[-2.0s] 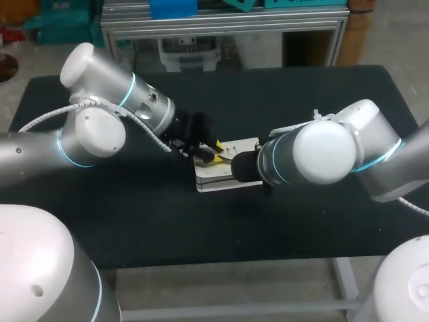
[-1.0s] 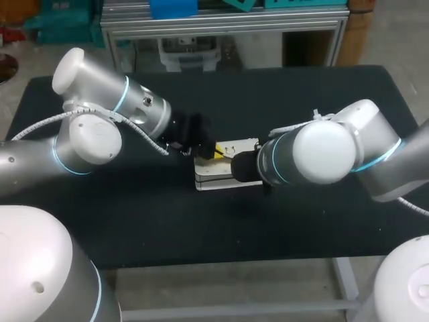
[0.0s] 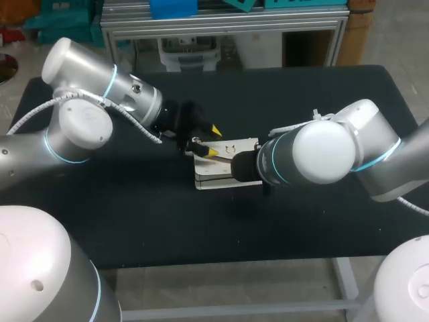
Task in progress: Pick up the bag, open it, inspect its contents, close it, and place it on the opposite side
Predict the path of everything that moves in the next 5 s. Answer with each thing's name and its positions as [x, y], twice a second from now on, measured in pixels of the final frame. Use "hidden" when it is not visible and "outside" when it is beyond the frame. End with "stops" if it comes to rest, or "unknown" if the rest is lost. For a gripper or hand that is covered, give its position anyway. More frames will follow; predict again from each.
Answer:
robot's left gripper: [215, 142] [213, 139] [205, 135] [194, 130] [193, 122] [181, 123] [182, 127] [182, 127] [189, 138] [188, 142] [191, 145]
robot's right gripper: [254, 166] [252, 164] [264, 147] [271, 131] [277, 124] [285, 104] [285, 108] [287, 108] [283, 122] [281, 130] [272, 138]

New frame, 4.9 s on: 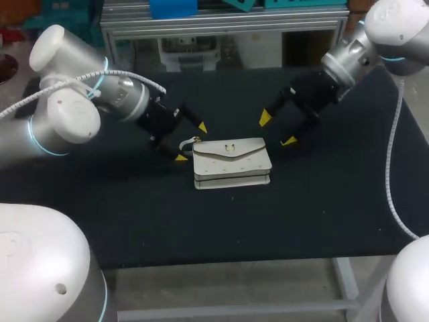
robot's left gripper: [191, 143] [189, 149] [194, 149] [195, 150] [194, 152] [198, 156] [199, 156] [199, 153] stops
robot's right gripper: [275, 133] [268, 142] [264, 145] [261, 146] [263, 147] [260, 149] [262, 150] [263, 150] [262, 153] [262, 144] [263, 143]

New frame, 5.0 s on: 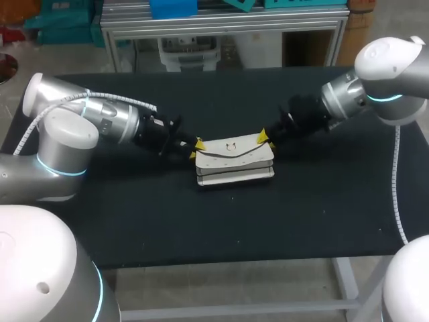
small white handbag: [234, 160] [235, 164] [234, 164] [233, 163] [235, 162] [238, 161] [241, 159] [241, 160] [240, 160] [244, 159] [256, 155]
robot's left gripper: [199, 150] [201, 151] [201, 154] [201, 152] [190, 150] [182, 148] [175, 145] [178, 146] [178, 147] [176, 148] [172, 144]
robot's right gripper: [263, 143] [262, 149] [262, 150] [263, 150] [264, 153] [265, 160] [275, 157] [277, 154] [276, 157] [278, 159] [295, 151]

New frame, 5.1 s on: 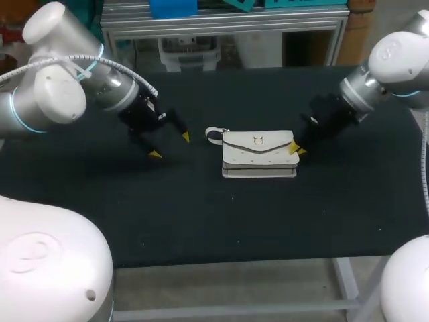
small white handbag: [259, 154] [259, 154] [296, 141] [323, 133] [339, 125] [352, 117] [365, 109] [367, 105] [369, 102] stops
robot's left gripper: [171, 143] [171, 138] [153, 126] [136, 116] [135, 111] [126, 107] stops
robot's right gripper: [295, 151] [296, 151] [331, 137] [362, 128] [364, 125] [393, 111] [399, 103] [404, 100] [404, 99] [412, 96] [409, 83]

